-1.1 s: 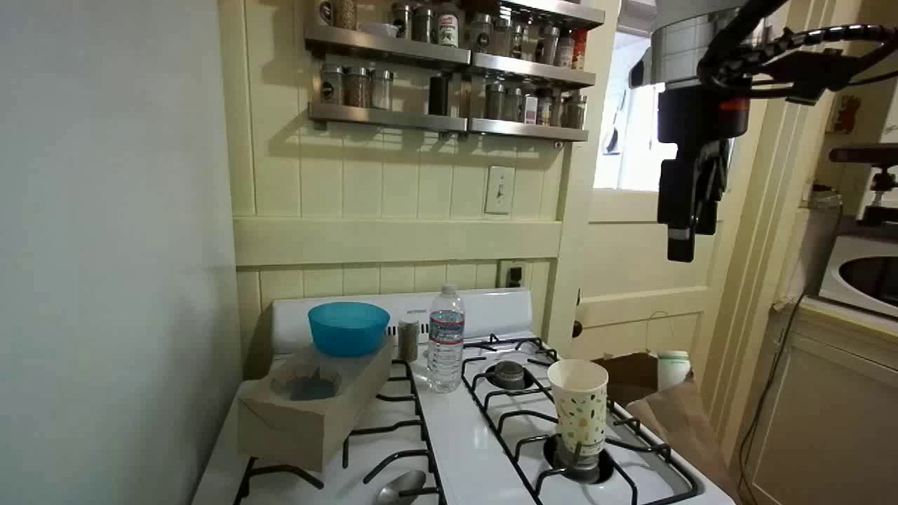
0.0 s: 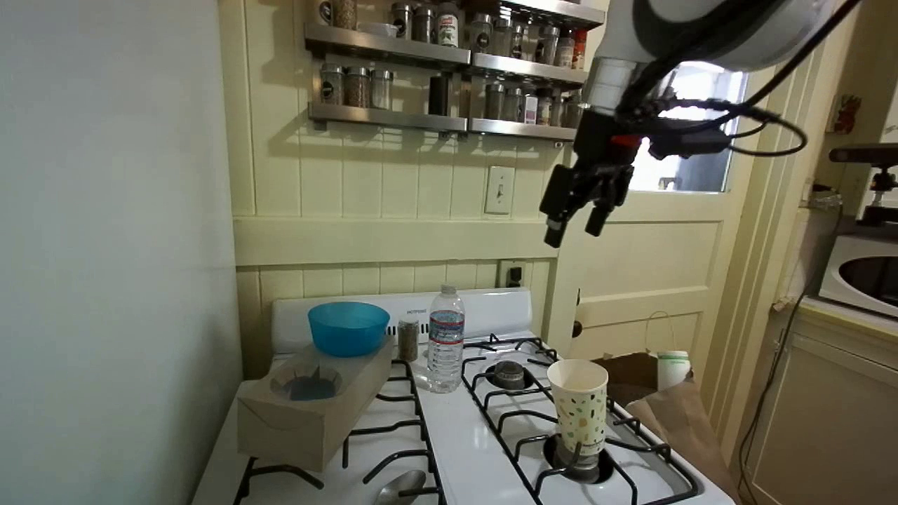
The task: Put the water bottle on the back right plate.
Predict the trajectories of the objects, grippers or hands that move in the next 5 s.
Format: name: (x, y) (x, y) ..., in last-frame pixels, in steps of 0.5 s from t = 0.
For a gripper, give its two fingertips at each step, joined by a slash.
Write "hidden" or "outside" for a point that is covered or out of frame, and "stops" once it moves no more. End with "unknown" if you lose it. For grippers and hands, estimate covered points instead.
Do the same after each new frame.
clear plastic water bottle: (446, 341) (446, 341) (446, 341) (446, 341) (446, 341) (446, 341) (446, 341) (447, 341) (452, 331) (478, 280) (536, 290)
gripper: (591, 234)/(554, 246) (506, 256)/(467, 258) (491, 267)/(452, 269) (466, 281)/(426, 279) (461, 282)/(428, 283) (465, 283)/(436, 285) (463, 287)/(436, 289) (458, 289)/(440, 290) (459, 283)/(445, 284) (493, 224)/(479, 224) (550, 246)/(535, 246)

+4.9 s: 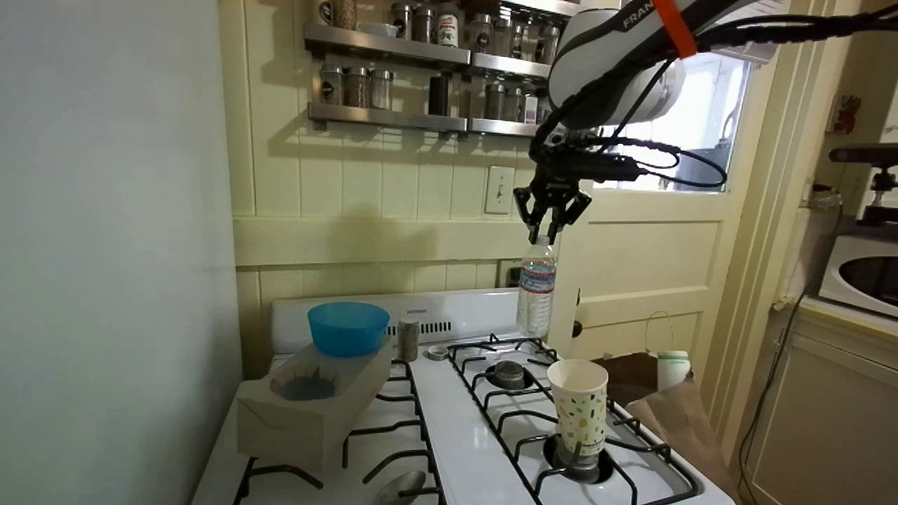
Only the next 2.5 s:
clear plastic water bottle: (536, 288) (534, 304) (523, 315) (518, 322) (515, 328) (514, 329)
gripper: (548, 242)/(533, 242) (548, 259)/(534, 258) (538, 272)/(523, 270) (534, 277)/(519, 275) (532, 285)/(518, 283) (533, 280)/(508, 277)

